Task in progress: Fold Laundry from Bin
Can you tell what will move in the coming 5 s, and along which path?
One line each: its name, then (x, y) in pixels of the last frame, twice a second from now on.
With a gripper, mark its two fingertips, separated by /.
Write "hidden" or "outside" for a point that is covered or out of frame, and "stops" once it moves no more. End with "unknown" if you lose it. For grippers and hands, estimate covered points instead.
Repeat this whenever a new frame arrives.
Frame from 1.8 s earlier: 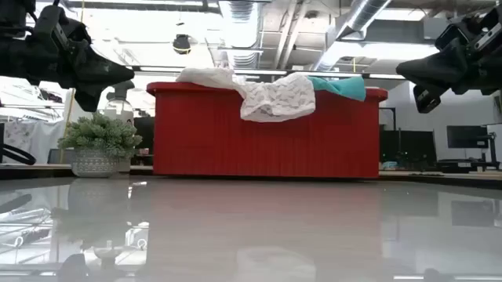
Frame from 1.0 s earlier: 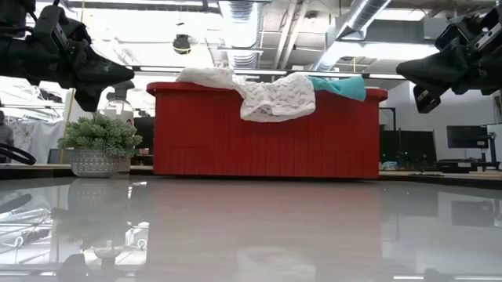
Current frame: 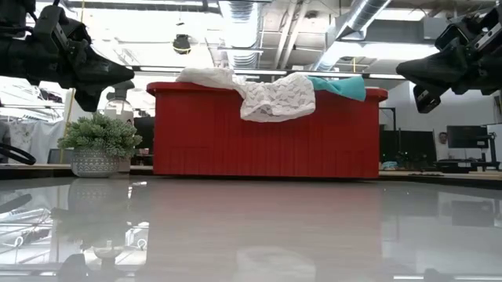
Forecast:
robot's left gripper: (133, 75)/(133, 75) (133, 75)/(133, 75) (133, 75)/(133, 75) (134, 76)/(134, 76) (134, 76)/(134, 76) (134, 76)/(134, 76) (136, 71)/(136, 71) (129, 18)/(128, 17) outside outside outside
robot's right gripper: (397, 76)/(394, 79) (397, 76)/(394, 79) (397, 76)/(394, 79) (397, 76)/(394, 79) (397, 76)/(394, 79) (397, 75)/(394, 78) (394, 54)/(392, 58) (401, 11)/(398, 15) outside outside outside

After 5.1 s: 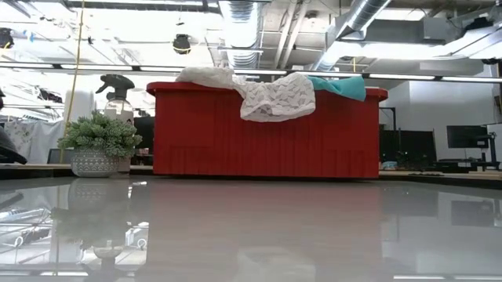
robot's left gripper: outside (239, 30)/(243, 26) (232, 88)/(240, 88) (230, 117)/(236, 120) (228, 141)/(230, 146) (228, 143)/(228, 143) (233, 107)/(233, 107) (233, 77)/(233, 77) (241, 62)/(241, 62) stops
robot's right gripper: outside outside (301, 15)/(308, 21) (285, 43)/(293, 48) (283, 48)/(291, 53) (283, 48)/(291, 54) (291, 54)/(300, 57) (296, 57)/(303, 58) (270, 62)/(279, 67) (258, 90)/(269, 92) (272, 103)/(274, 103)

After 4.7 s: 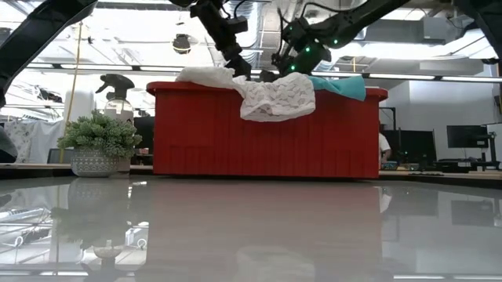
dark gray drawstring shorts: (254, 102) (255, 95) (255, 84) (258, 55) (271, 40) (251, 51) (231, 62) (320, 34) (381, 29) (296, 96) (232, 148)
robot's left gripper: (242, 62)/(242, 62) (242, 66)/(242, 66) (236, 58)/(236, 58) (233, 2)/(233, 2) outside outside outside outside outside (176, 26)/(176, 26) (178, 120)/(178, 117)
robot's right gripper: (262, 100)/(273, 101) (277, 102)/(277, 102) (287, 37)/(287, 37) outside outside outside outside outside outside (331, 38)/(331, 38) (354, 80)/(354, 80)

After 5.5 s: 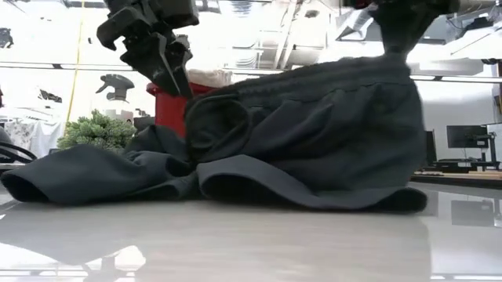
dark gray drawstring shorts: (255, 143) (298, 141) (332, 143) (346, 146) (331, 145) (275, 135) (225, 124) (236, 114) (237, 123) (239, 133) (243, 145)
robot's left gripper: (191, 100)/(179, 97) (224, 106)/(210, 103) (247, 145)/(231, 153) (261, 163)/(248, 169) (236, 152)/(235, 152) (185, 111)/(185, 111) (150, 28)/(150, 28) outside outside outside outside
robot's right gripper: (394, 74)/(395, 73) (437, 58)/(437, 58) outside outside outside (409, 59)/(409, 59) (379, 49)/(379, 49) outside outside outside outside

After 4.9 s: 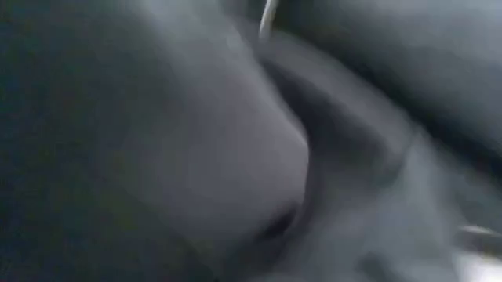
dark gray drawstring shorts: (247, 141) (215, 169) (201, 186) (196, 206) (196, 206) (197, 206) (226, 203) (260, 200) (262, 200) (265, 200) (266, 203)
robot's left gripper: outside (85, 58)/(85, 58) (118, 100)/(113, 101) (118, 95)/(113, 99) (123, 35)/outside (104, 80)/(97, 32) (109, 80)/(104, 30) (155, 103)/(167, 81) (135, 159)/(155, 146) (135, 180)/(163, 159) (165, 169)/(178, 155)
robot's right gripper: outside (380, 56)/(380, 56) (346, 84)/(351, 84) (342, 77)/(360, 79) (406, 91)/(422, 103) (498, 178)/outside outside outside outside outside outside

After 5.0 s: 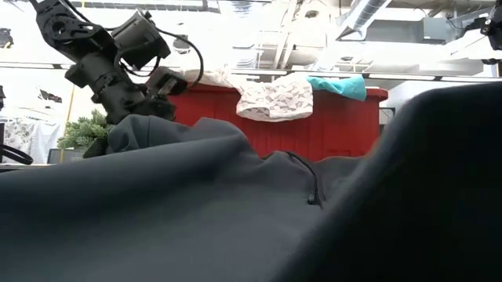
dark gray drawstring shorts: (267, 204) (263, 196) (243, 200) (247, 208) (247, 208) (243, 205) (233, 202) (237, 201) (239, 201) (241, 202) (243, 205)
robot's left gripper: (162, 173)/(177, 157) (219, 96)/(219, 96) (207, 106)/(207, 106) (191, 116)/(191, 116) (182, 121)/(182, 121) (144, 132)/(144, 132) (123, 123)/(124, 123) (116, 104)/(116, 103) (102, 101)/(104, 90) (78, 67)/(80, 22) (99, 1)/outside
robot's right gripper: outside outside (379, 1)/(373, 44) (292, 1)/(288, 62) (61, 190)/(108, 215) outside outside (481, 60)/(489, 66) (426, 123)/(434, 123) (495, 186)/outside outside

